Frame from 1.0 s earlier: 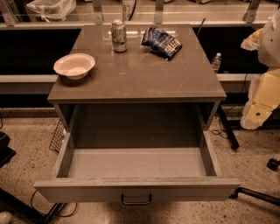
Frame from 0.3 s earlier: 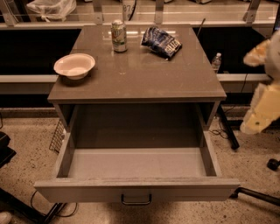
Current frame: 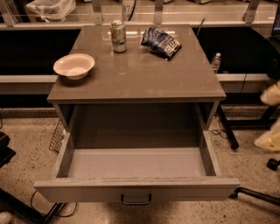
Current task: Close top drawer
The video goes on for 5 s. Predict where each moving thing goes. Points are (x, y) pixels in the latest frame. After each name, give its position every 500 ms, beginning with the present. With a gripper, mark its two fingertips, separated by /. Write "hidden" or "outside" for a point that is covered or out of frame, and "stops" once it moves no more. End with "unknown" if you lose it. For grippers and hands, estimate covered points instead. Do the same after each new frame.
gray drawer with black handle: (137, 152) (137, 152) (137, 152) (137, 152) (137, 152) (137, 152) (137, 152) (137, 148) (137, 139) (137, 129) (136, 121)
robot gripper with yellow fingers: (262, 98)/(256, 143) (267, 153)/(264, 166) (255, 195)/(255, 199) (249, 197)/(248, 201) (232, 202)/(231, 207) (213, 205)/(212, 210) (196, 201)/(196, 207) (185, 192)/(185, 197) (176, 180)/(175, 185) (171, 168)/(170, 172) (168, 157)/(167, 160)

